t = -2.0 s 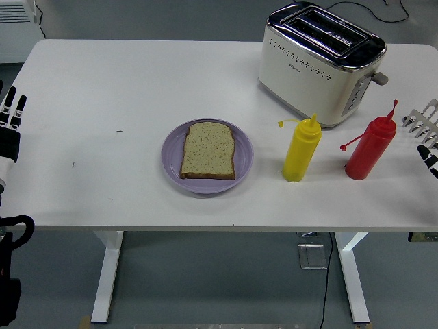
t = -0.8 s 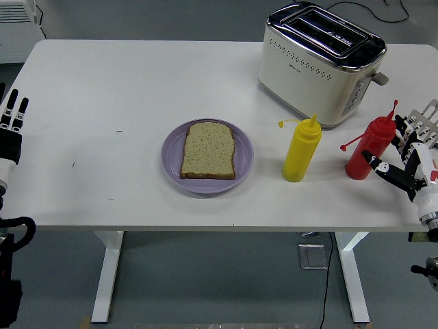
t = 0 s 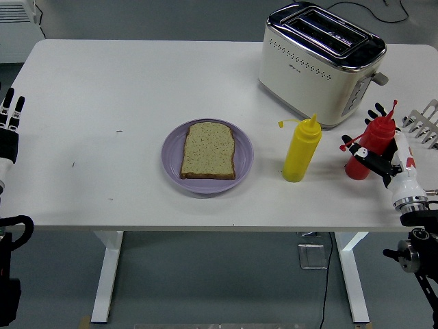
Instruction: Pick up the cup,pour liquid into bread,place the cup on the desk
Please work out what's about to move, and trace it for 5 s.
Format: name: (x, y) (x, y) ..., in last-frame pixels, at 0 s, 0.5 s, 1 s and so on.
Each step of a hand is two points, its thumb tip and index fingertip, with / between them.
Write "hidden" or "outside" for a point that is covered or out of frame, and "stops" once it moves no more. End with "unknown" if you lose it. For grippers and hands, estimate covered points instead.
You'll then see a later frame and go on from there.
red squeeze bottle: (370, 147) (373, 144) (382, 141) (393, 120) (411, 80) (374, 29) (319, 19) (309, 23) (306, 27) (296, 43) (318, 9)
right robot hand: (344, 137)/(377, 105) (350, 127)/(367, 108) (363, 126)/(370, 119) (375, 103)/(379, 98) (387, 65)/(390, 58) (350, 40)/(347, 23) (303, 40)/(285, 21) (289, 45)/(280, 9) (286, 49)/(277, 12) (278, 65)/(267, 29) (292, 25)/(291, 7)

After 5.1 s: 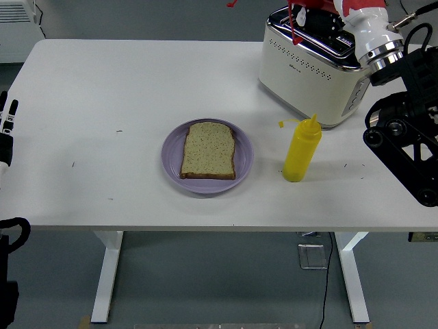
red squeeze bottle: (324, 0) (411, 20) (413, 57) (409, 95) (390, 125) (377, 136) (373, 139) (372, 142) (369, 144) (370, 146) (366, 147)
right robot hand: (296, 14)/(298, 0) (384, 3)/(390, 0) (404, 42)/(405, 26) (398, 71)/(402, 66) (373, 107)/(377, 102) (360, 119)/(364, 114) (356, 122)/(360, 117) (356, 124)/(360, 120) (352, 126)/(357, 122) (351, 132)/(355, 127) (345, 136)/(357, 116)

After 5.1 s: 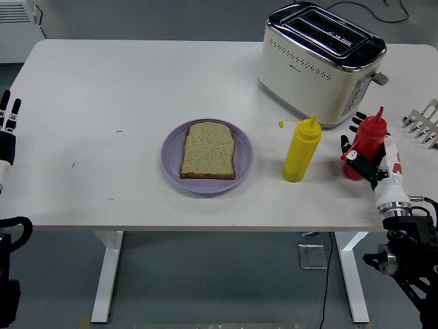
right robot hand: (344, 137)/(357, 114) (348, 142)/(375, 114) (351, 151)/(381, 121) (356, 161)/(390, 134) (394, 170)/(427, 145) outside outside outside outside outside outside

